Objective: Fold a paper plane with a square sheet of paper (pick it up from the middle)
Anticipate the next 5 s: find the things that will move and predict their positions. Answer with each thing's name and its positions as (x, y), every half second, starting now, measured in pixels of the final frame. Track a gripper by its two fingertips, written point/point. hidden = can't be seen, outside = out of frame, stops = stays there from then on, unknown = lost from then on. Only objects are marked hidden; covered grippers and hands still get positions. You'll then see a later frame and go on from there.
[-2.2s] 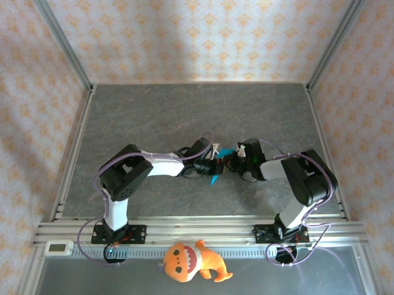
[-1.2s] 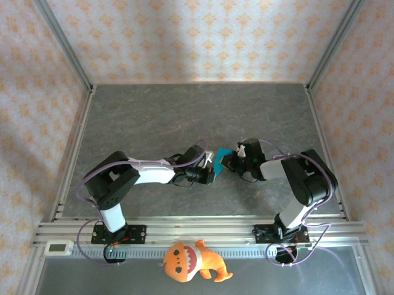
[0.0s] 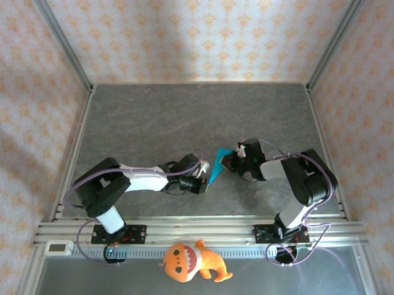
blue folded paper plane: (221, 161) (221, 161) (217, 164) (214, 167) stops
robot's left gripper: (206, 188)/(206, 188) (217, 168)/(217, 168) (216, 171)/(216, 171) (209, 177)/(209, 177) stops
robot's right gripper: (221, 163)/(221, 163) (221, 163)/(221, 163) (222, 161)/(223, 162) (216, 164)/(216, 164) (216, 165)/(216, 165) (221, 160)/(221, 160) (218, 158)/(218, 158) (223, 158)/(224, 159) (231, 153)/(231, 153) (225, 147)/(226, 147) (222, 159)/(222, 159)

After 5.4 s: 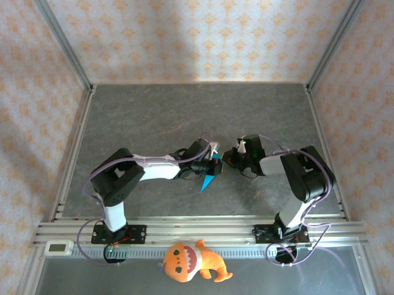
blue folded paper plane: (214, 167) (214, 168) (212, 168) (213, 167) (213, 167) (215, 168) (215, 166) (209, 158) (198, 157) (198, 160) (198, 161)
robot's left gripper: (222, 168)/(222, 168) (215, 177)/(215, 177) (206, 184)/(206, 184) (205, 173)/(208, 173) (203, 168)/(207, 168) (207, 169)/(211, 169) (211, 171)/(214, 171) (206, 158)/(206, 158) (197, 160)/(197, 160) (195, 162)/(196, 162) (194, 165)/(200, 165)
robot's right gripper: (222, 159)/(222, 159) (222, 159)/(222, 159) (222, 159)/(222, 159) (221, 153)/(225, 155) (225, 161)/(229, 165) (225, 167)/(227, 169) (225, 171)/(226, 172) (221, 160)/(225, 163) (207, 156)/(211, 159) (202, 160)/(204, 162) (203, 163)/(204, 163)

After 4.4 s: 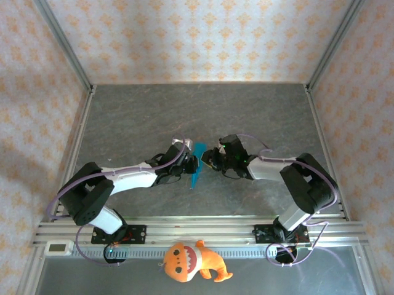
robot's left gripper: (195, 162)/(196, 162) (194, 165)/(200, 165) (193, 168)/(199, 168) (191, 165)/(199, 165) (192, 170)/(199, 170) (194, 170)/(198, 171) (196, 171)/(198, 171) (195, 166)/(196, 166) (192, 165)/(192, 165) (190, 167)/(193, 167) (188, 167)/(195, 167)
robot's right gripper: (201, 159)/(204, 161) (203, 163)/(204, 163) (203, 163)/(204, 164) (203, 164)/(204, 164) (203, 164)/(204, 164) (203, 164)/(204, 164) (203, 164)/(204, 165) (216, 157)/(220, 160) (224, 162)/(228, 166) stops

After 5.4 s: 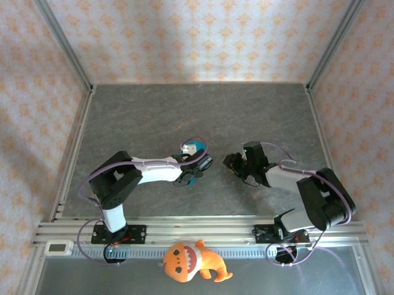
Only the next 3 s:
robot's left gripper: (187, 168)/(195, 167) (187, 168)/(195, 167) (183, 160)/(193, 158) (139, 151)/(161, 144) (102, 151)/(123, 141) (109, 142)/(131, 136) (112, 139)/(134, 135)
robot's right gripper: (224, 162)/(228, 166) (223, 161)/(229, 166) (231, 149)/(240, 155) (260, 138)/(279, 144) (268, 138)/(287, 143) (268, 134)/(289, 140) (270, 134)/(291, 140)

